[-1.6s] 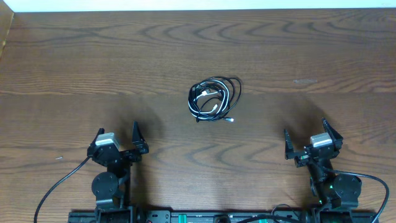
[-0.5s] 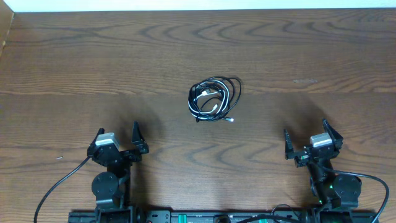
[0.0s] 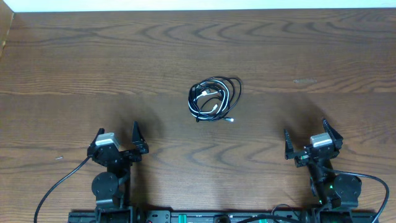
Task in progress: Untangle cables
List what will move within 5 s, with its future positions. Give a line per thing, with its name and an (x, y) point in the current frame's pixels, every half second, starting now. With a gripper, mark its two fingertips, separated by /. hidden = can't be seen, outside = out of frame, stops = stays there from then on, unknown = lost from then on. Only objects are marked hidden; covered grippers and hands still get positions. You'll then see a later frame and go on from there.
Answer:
robot's left gripper: (105, 131)/(135, 124) (105, 131)/(135, 124) (105, 131)/(135, 124) (105, 131)/(135, 124) (105, 131)/(135, 124) (105, 131)/(135, 124) (106, 131)/(136, 124) (105, 130)/(135, 122) (102, 113)/(135, 106) (100, 102)/(134, 95) (120, 79)/(154, 76)
robot's right gripper: (285, 129)/(320, 119) (285, 129)/(320, 119) (285, 129)/(320, 119) (285, 129)/(320, 119) (285, 129)/(320, 119) (285, 129)/(320, 119) (284, 130)/(318, 119) (280, 132)/(314, 119) (282, 122)/(316, 107) (275, 97)/(305, 80) (268, 78)/(292, 65)

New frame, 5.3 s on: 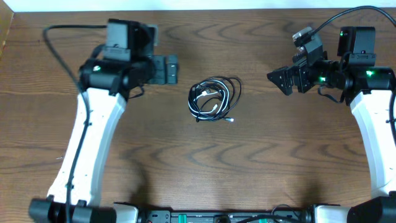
black cable: (214, 98) (214, 98) (214, 98) (214, 98) (214, 98) (216, 94) (220, 81) (215, 84) (210, 87) (205, 98) (201, 108)
white cable: (210, 100) (210, 100) (210, 100) (210, 100) (210, 100) (211, 96) (216, 84) (207, 86) (199, 89) (196, 99) (192, 108)
robot's left gripper: (146, 68)/(179, 68) (170, 74)/(200, 77) (193, 90)/(217, 97) (199, 101)/(210, 104) (202, 99)/(209, 102) (206, 96)/(207, 97) (208, 59)/(209, 59) (212, 40)/(214, 40) (203, 35)/(204, 35) (214, 67)/(215, 67) (220, 72)/(246, 77)
robot's right gripper: (268, 75)/(291, 60) (267, 75)/(288, 61) (267, 78)/(288, 64) (267, 77)/(288, 63) (265, 76)/(286, 65) (256, 70)/(275, 64) (241, 65)/(260, 63) (236, 67)/(254, 64) (238, 66)/(257, 66) (263, 71)/(284, 75) (285, 69)/(306, 78)

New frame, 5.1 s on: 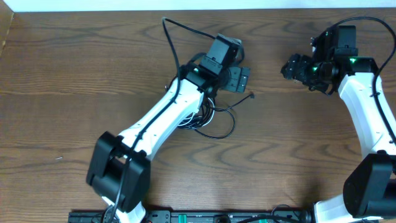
robot's left gripper: (216, 70)/(243, 76) (163, 74)/(194, 76) (186, 93)/(207, 103) (193, 96)/(207, 110) (197, 98)/(205, 108) (201, 90)/(207, 101) (203, 100)/(204, 104) (204, 107)/(205, 110) (205, 107)/(207, 113) (207, 104)/(208, 108) (209, 91)/(212, 105)
robot's right gripper: (282, 69)/(304, 78) (263, 70)/(287, 73) (260, 70)/(285, 72) stops

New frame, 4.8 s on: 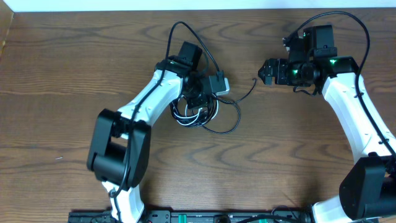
black cable: (205, 107) (205, 108) (204, 107) (199, 99) (200, 94) (199, 93) (190, 95) (194, 94) (200, 93) (195, 102) (192, 108)
white cable: (194, 109) (194, 110) (195, 109) (196, 98) (203, 96) (202, 93) (194, 93) (202, 95) (209, 96) (204, 107) (200, 114)
robot's left gripper: (209, 95)/(211, 105) (207, 91)/(211, 106) (207, 101)/(207, 102) (208, 74)/(208, 75) (215, 47)/(216, 48) (207, 13)/(209, 14) (201, 11)/(202, 11) outside outside outside outside
robot's right gripper: (259, 73)/(285, 75) (259, 73)/(285, 75) (259, 73)/(285, 75) (256, 72)/(282, 74) (241, 69)/(266, 67) (230, 71)/(255, 67) (222, 68)/(243, 64) (212, 79)/(230, 76) (216, 76)/(235, 73) (202, 91)/(218, 79) (194, 109)/(205, 93)

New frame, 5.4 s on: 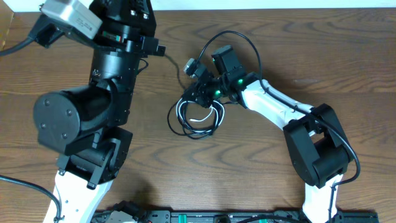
black cable: (192, 108) (212, 75) (229, 60) (231, 61) (229, 68) (228, 74) (227, 95) (226, 100) (226, 100) (226, 100) (224, 102)
white cable: (200, 115) (220, 96) (252, 72) (250, 71) (256, 70) (261, 74) (266, 74) (267, 74) (268, 73) (269, 73) (265, 78)
robot's left gripper: outside (132, 13)/(134, 12) (134, 30)/(135, 29) (134, 32)/(135, 32) (139, 46)/(140, 45) (135, 74)/(137, 74) (127, 73)/(158, 65) (166, 66)/(195, 64) (239, 77)/(261, 94) (255, 101)/(272, 119) (251, 101)/(252, 102)
robot's right gripper: (184, 96)/(184, 94) (233, 56)/(233, 56) (260, 27)/(260, 27) (271, 17)/(271, 17) (259, 58)/(259, 58) (243, 70)/(243, 70) (209, 98)/(233, 89) (239, 63)/(266, 60) (286, 54)/(314, 59) stops

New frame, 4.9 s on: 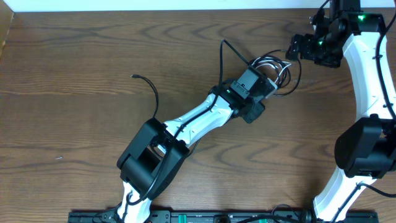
black cable: (226, 100) (212, 107) (209, 113) (207, 108) (204, 104) (207, 86) (190, 81) (180, 79) (185, 79) (201, 86) (202, 96)
white cable: (270, 72) (245, 102) (236, 114) (234, 108) (232, 102) (238, 93) (242, 87) (242, 88) (242, 93) (245, 99) (244, 110)
robot's left gripper: (254, 105)/(255, 106) (248, 70)/(249, 71) (234, 59)/(236, 60) (218, 49)/(219, 49) (218, 49)/(219, 49) (184, 26)/(186, 26) (110, 13)/(112, 13) (65, 18)/(66, 18) (80, 33)/(81, 32) (153, 62)/(157, 62) (161, 73)/(181, 71)
robot's right gripper: (287, 55)/(315, 60) (274, 56)/(297, 58) (250, 69)/(269, 70) (234, 91)/(251, 89) (233, 94)/(243, 92) (258, 92)/(265, 92) (261, 92)/(268, 92) (262, 92)/(269, 93) (268, 92)/(270, 93) (267, 85)/(270, 85) (258, 86)/(269, 86)

